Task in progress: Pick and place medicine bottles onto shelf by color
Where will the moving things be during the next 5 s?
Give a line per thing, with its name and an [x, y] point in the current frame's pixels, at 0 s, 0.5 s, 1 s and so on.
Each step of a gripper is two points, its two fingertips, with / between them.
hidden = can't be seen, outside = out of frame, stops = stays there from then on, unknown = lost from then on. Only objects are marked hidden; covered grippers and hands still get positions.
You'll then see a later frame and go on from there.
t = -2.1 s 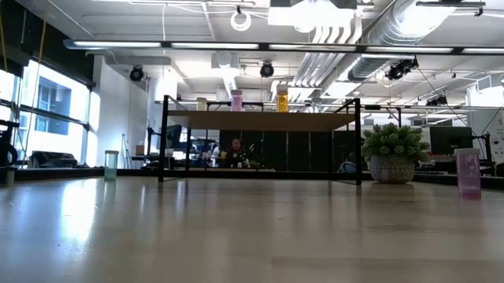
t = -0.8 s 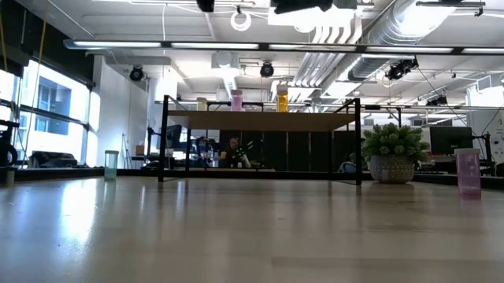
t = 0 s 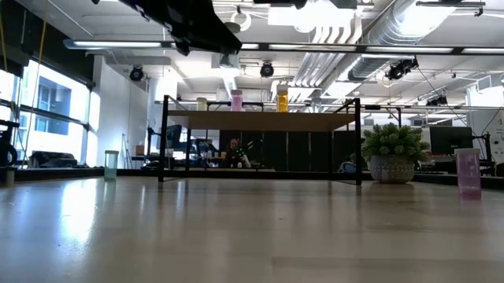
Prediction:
teal medicine bottle: [229, 45] [229, 43] [229, 43] [229, 43] [229, 44] [229, 43] [235, 34] [260, 20] [278, 6] hidden [324, 84]
robot's left gripper: [239, 51]/[241, 48] [239, 50]/[241, 45] [239, 49]/[241, 45] [242, 43]/[244, 39] [243, 43]/[244, 40] [242, 43]/[244, 40] [242, 43]/[245, 38] [240, 46]/[245, 41] stops
robot's right gripper: outside/[254, 2] outside/[235, 9] [225, 16]/[227, 25] [226, 21]/[228, 30] [227, 22]/[229, 29] [228, 23]/[229, 29] [231, 18]/[232, 24] [254, 8]/[255, 13] outside [312, 47]/[314, 50] [319, 74]/[322, 78]

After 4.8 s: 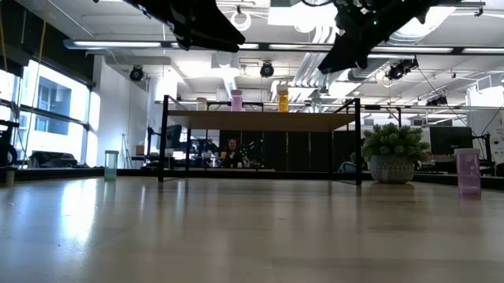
teal medicine bottle: [326, 76] [322, 92] [319, 101] [318, 102] [319, 102] [320, 102] [320, 102] [320, 101] [321, 101] [323, 102] [325, 102]
robot's left gripper: [239, 49]/[244, 42] [239, 49]/[244, 42] [240, 48]/[245, 40] [240, 49]/[244, 41] [239, 49]/[244, 41] [239, 49]/[244, 42] [239, 50]/[243, 43] [234, 53]/[239, 47] [232, 48]/[236, 41] [218, 51]/[221, 42] [190, 57]/[189, 46]
robot's right gripper: [318, 70]/[321, 73] [316, 85]/[319, 89] [316, 91]/[319, 94] [315, 96]/[318, 99] [315, 97]/[318, 100] [317, 100]/[321, 103] [316, 98]/[321, 101] [319, 74]/[322, 79] [322, 75]/[326, 79] [328, 66]/[331, 71] [339, 38]/[340, 49]

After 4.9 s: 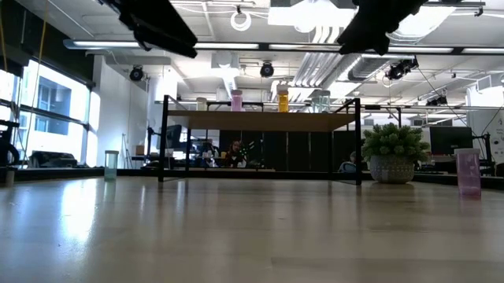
robot's left gripper: [197, 55]/[197, 44] [154, 53]/[149, 29] [29, 48]/outside outside outside outside outside outside outside outside [109, 71]/[110, 59]
robot's right gripper: [338, 45]/[339, 54] [351, 21]/[350, 34] [356, 16]/[355, 30] [351, 31]/[350, 43] [348, 43]/[347, 54] [348, 43]/[347, 53] [347, 42]/[347, 53] [344, 38]/[343, 49] [342, 36]/[342, 48] [338, 31]/[338, 43] [324, 6]/[322, 19]

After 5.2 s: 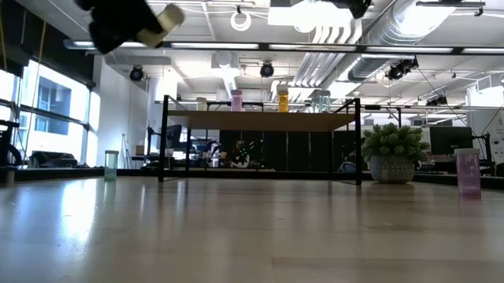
pale yellow medicine bottle: [161, 26] [205, 4] hidden hidden hidden [243, 0] [243, 1] [243, 3] [254, 29] [265, 54] [274, 73]
robot's left gripper: [158, 46]/[159, 35] [215, 14]/[216, 6] outside outside outside [249, 6]/[250, 1] [249, 9]/[250, 4] [248, 12]/[250, 7] [236, 44]/[240, 37] [231, 55]/[233, 41] [230, 52]/[232, 29]
robot's right gripper: outside outside outside outside outside outside outside outside [238, 18]/[240, 24] [256, 71]/[259, 77] [267, 59]/[268, 69]

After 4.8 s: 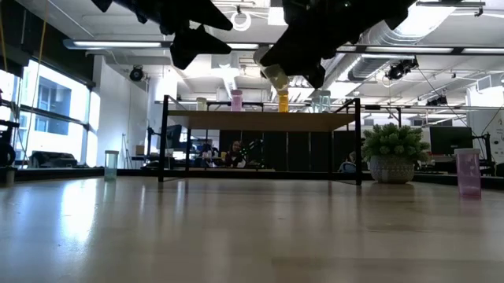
pale yellow medicine bottle: [272, 69] [278, 79] [280, 80] [276, 75] [272, 70] [271, 70] [270, 70] [269, 72] [265, 84] [252, 99] [232, 109]
robot's left gripper: [231, 50]/[232, 30] [242, 52]/[242, 26] [260, 72]/[261, 46] [264, 74]/[266, 48] [264, 74]/[266, 48] [264, 70]/[266, 52] [266, 66]/[267, 51] [265, 68]/[266, 53] [259, 84]/[261, 72] [249, 99]/[251, 89] [231, 105]/[235, 99]
robot's right gripper: [262, 67]/[264, 75] [269, 78]/[269, 87] [271, 79]/[271, 89] [268, 74]/[268, 84] [262, 65]/[262, 76] [262, 66]/[262, 77] [262, 65]/[262, 76] [261, 68]/[262, 83] [269, 78]/[269, 94] [274, 97]/[276, 110] [278, 74]/[280, 87]

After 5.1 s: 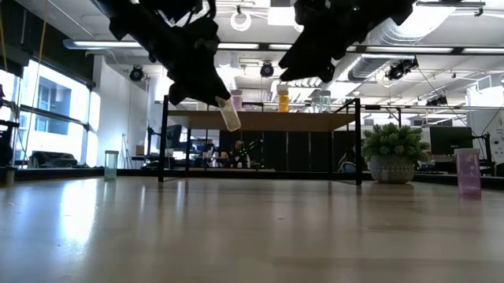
pale yellow medicine bottle: [228, 111] [207, 75] [198, 67] [197, 78] [197, 90] [197, 101] stops
robot's left gripper: [225, 106]/[228, 100] [204, 72]/[208, 68] [196, 63]/[200, 61] [193, 89]/[196, 87] [192, 92]/[196, 91] [195, 97]/[198, 95] [192, 98]/[197, 96] [195, 97]/[200, 95] [201, 83]/[206, 81] [203, 70]/[207, 67] [199, 76]/[202, 71]
robot's right gripper: [280, 69]/[281, 81] [283, 70]/[285, 79] [286, 80]/[289, 87] [288, 85]/[292, 92] [288, 86]/[293, 92] [288, 86]/[293, 92] [288, 86]/[293, 92] [288, 86]/[293, 93] [288, 86]/[293, 93] [306, 82]/[310, 89] [351, 78]/[353, 84]

